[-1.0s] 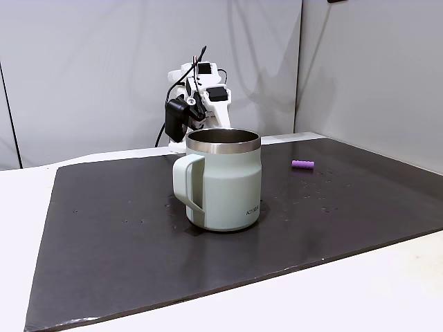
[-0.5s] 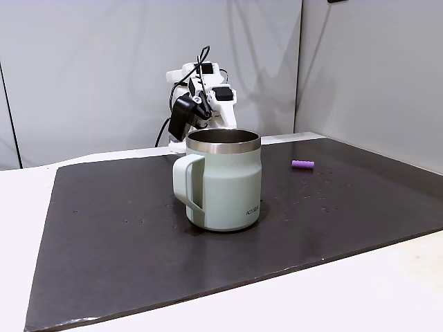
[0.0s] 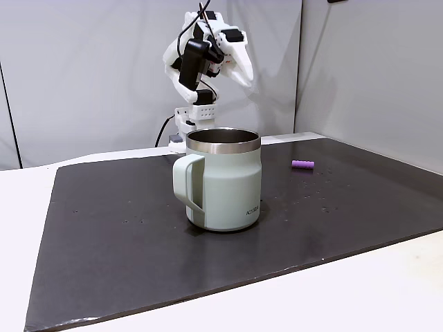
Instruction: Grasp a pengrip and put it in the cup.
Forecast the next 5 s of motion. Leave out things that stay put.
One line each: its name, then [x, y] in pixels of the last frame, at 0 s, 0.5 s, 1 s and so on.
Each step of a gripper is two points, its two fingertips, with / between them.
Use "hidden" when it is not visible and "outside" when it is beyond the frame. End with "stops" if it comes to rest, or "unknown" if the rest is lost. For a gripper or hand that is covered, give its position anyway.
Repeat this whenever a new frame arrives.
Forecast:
purple pen grip: [302, 165] [302, 165] [302, 165] [302, 165] [302, 165] [302, 165] [304, 163] [317, 133] [286, 103] [248, 85] [238, 90]
white robot gripper: [251, 80]/[249, 86] [273, 72]/[267, 72] [303, 100]/[294, 101] [312, 131]/[303, 129] [305, 167]/[300, 158] [300, 174]/[298, 163] [298, 167]/[298, 163] [313, 138]/[311, 134] [281, 107]/[279, 104] [240, 88]/[242, 90] [229, 94]/[231, 97]

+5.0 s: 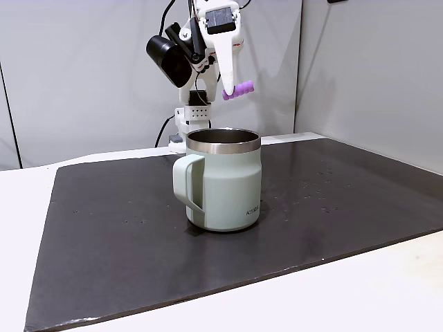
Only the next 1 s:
purple pen grip: [238, 90] [227, 104] hidden
white robot gripper: [229, 94]/[231, 97] [217, 108]/[221, 111] [206, 81]/[222, 117]

